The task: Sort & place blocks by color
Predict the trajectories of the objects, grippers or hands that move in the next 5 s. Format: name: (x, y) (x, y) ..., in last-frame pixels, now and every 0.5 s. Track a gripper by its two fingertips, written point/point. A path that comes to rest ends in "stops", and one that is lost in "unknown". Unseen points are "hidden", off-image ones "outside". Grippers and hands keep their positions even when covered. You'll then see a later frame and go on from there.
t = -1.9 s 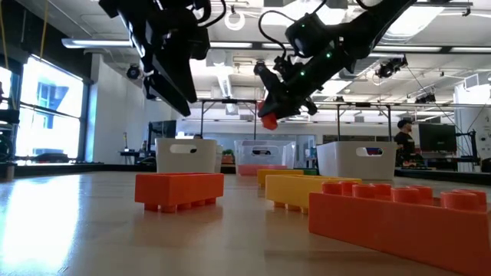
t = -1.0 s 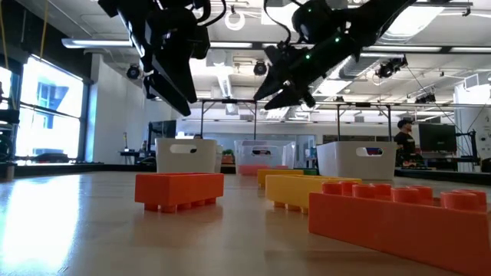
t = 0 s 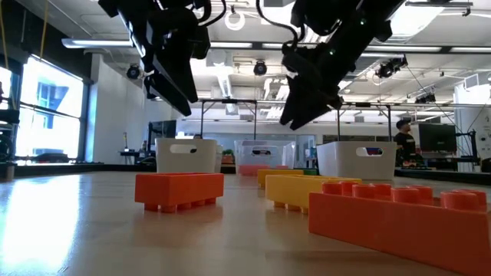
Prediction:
green block: (306, 172) (306, 172) (306, 172) (306, 172) (276, 143) (255, 105) (243, 85) (237, 77) (233, 89) (214, 108) (187, 125)
robot's left gripper: (190, 114)/(195, 103) (194, 114)/(201, 102) (195, 114)/(202, 102) (216, 101)/(223, 87) (223, 96)/(234, 80) (226, 95)/(238, 78) (234, 88)/(245, 70) (237, 84)/(246, 70) (238, 84)/(242, 78) (212, 106)/(215, 106) (186, 120)/(190, 121)
robot's right gripper: (282, 125)/(292, 130) (288, 159)/(297, 160) (297, 184)/(305, 183) (298, 182)/(303, 182) (280, 151)/(284, 152) (258, 114)/(263, 114) (243, 92)/(249, 93) (239, 86)/(245, 86) (238, 86)/(249, 87) (236, 90)/(250, 95) (241, 101)/(253, 108)

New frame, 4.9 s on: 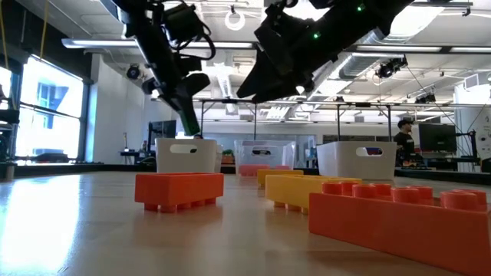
green block: (188, 120) (184, 149) hidden hidden hidden hidden hidden hidden hidden hidden hidden
yellow block: (280, 179) (280, 179) (280, 179) (280, 179) (279, 179) (288, 156) (304, 120) (335, 128) (353, 133) hidden hidden
robot's left gripper: (187, 117)/(191, 118) (182, 126)/(188, 128) (186, 123)/(194, 124) (198, 103)/(205, 98) (199, 93)/(204, 85) (199, 90)/(203, 81) (202, 89)/(208, 81) (205, 86)/(212, 77) (207, 85)/(214, 77) (216, 77)/(222, 70) (210, 83)/(216, 78)
robot's right gripper: (239, 96)/(252, 102) (260, 120)/(271, 133) (278, 140)/(283, 144) (281, 170)/(286, 166) (285, 190)/(290, 186) (288, 183)/(291, 182) (304, 126)/(310, 125) (344, 130)/(351, 128) (357, 142)/(364, 140) (357, 158)/(364, 157) (353, 157)/(363, 154)

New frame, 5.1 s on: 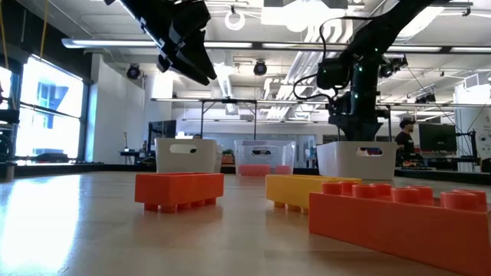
green block: hidden hidden hidden hidden hidden hidden hidden hidden hidden (348, 108) (269, 81)
robot's left gripper: (209, 84)/(215, 79) (212, 84)/(218, 81) (216, 83)/(220, 78) (214, 82)/(218, 75) (213, 82)/(219, 74) (213, 82)/(219, 73) (213, 82)/(219, 73) (213, 82)/(219, 74) (212, 83)/(221, 71) (219, 73)/(228, 55) (218, 72)/(228, 53)
robot's right gripper: (354, 155)/(363, 152) (348, 134)/(359, 134) (374, 123)/(384, 125) (473, 95)/(469, 105) outside outside outside outside outside (410, 144)/(399, 141) (279, 98)/(277, 92)

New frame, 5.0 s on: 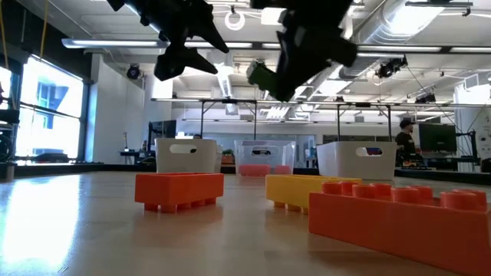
green block: (269, 81) (245, 82) (232, 74) (228, 75) (225, 77) (214, 88) (191, 110) (187, 131) hidden hidden hidden
robot's left gripper: (218, 72)/(228, 53) (218, 72)/(228, 54) (219, 74)/(229, 57) (219, 76)/(228, 62) (221, 72)/(225, 66) (210, 86)/(214, 83) (190, 109)/(194, 108) (183, 127)/(190, 127) (182, 127)/(193, 128) (191, 130)/(203, 127) (194, 127)/(208, 118)
robot's right gripper: (279, 98)/(277, 92) (252, 97)/(252, 91) (237, 88)/(239, 83) (231, 84)/(234, 79) (230, 84)/(234, 79) (233, 93)/(248, 85) (227, 94)/(249, 99) (236, 81)/(262, 98) (274, 89)/(300, 102) (305, 96)/(329, 104) (320, 104)/(341, 105)

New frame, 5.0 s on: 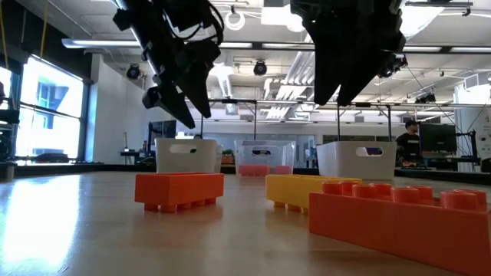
red block: (401, 225) (401, 225) (401, 225) (401, 225) (401, 225) (401, 225) (403, 207) (406, 160) (410, 113) (283, 53) (273, 88)
robot's left gripper: (194, 127)/(208, 118) (172, 116)/(190, 96) (149, 105)/(171, 78) (164, 107)/(181, 85) (177, 110)/(193, 93) (177, 110)/(193, 93) (178, 110)/(194, 93) (181, 109)/(195, 95) (181, 109)/(194, 95) (180, 109)/(188, 94) (178, 109)/(183, 95)
robot's right gripper: (320, 104)/(341, 105) (312, 108)/(334, 107) (311, 109)/(332, 108) (317, 66)/(345, 96) (380, 108)/(396, 146) (372, 144)/(397, 176) (398, 245)/(425, 240) (435, 248)/(441, 239) (408, 124)/(412, 122) (287, 61)/(293, 60) (275, 93)/(279, 90)

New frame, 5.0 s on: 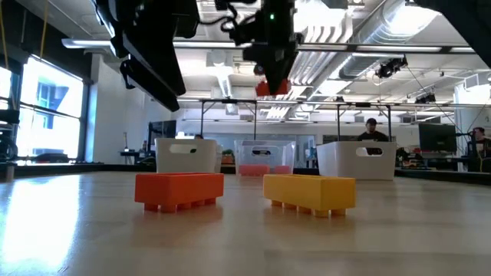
red block: (273, 88) (274, 107) (273, 115) (267, 144) (251, 160) stops
robot's left gripper: (178, 109)/(183, 95) (180, 109)/(181, 96) (179, 108)/(176, 96) (179, 108)/(175, 96) (184, 106)/(190, 92) (184, 107)/(190, 92) (183, 107)/(189, 91) (182, 107)/(188, 91) (174, 105)/(178, 85) (175, 105)/(180, 86) (178, 106)/(183, 88)
robot's right gripper: (275, 93)/(279, 90) (271, 116)/(277, 115) (270, 118)/(278, 119) (266, 117)/(275, 118) (274, 117)/(283, 119) (282, 105)/(289, 108) (284, 89)/(286, 91) (284, 83)/(286, 83) (307, 86)/(306, 84) (411, 84)/(408, 83) outside

